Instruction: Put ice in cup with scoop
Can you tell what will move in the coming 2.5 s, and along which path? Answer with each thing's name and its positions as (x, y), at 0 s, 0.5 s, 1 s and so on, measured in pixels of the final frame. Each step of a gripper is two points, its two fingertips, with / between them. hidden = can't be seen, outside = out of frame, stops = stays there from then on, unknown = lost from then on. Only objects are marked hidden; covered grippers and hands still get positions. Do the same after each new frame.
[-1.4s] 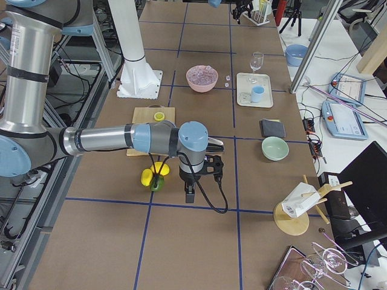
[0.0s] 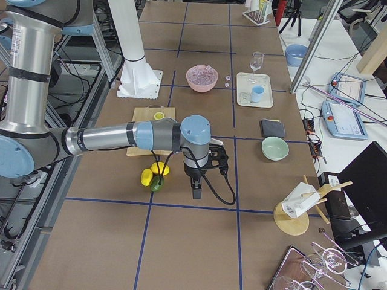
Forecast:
robot's right gripper: (195, 175)/(196, 196) (198, 175)/(201, 195) (196, 180)/(198, 201) (192, 186)/(194, 207) (190, 189)/(192, 209) (190, 189)/(192, 210)

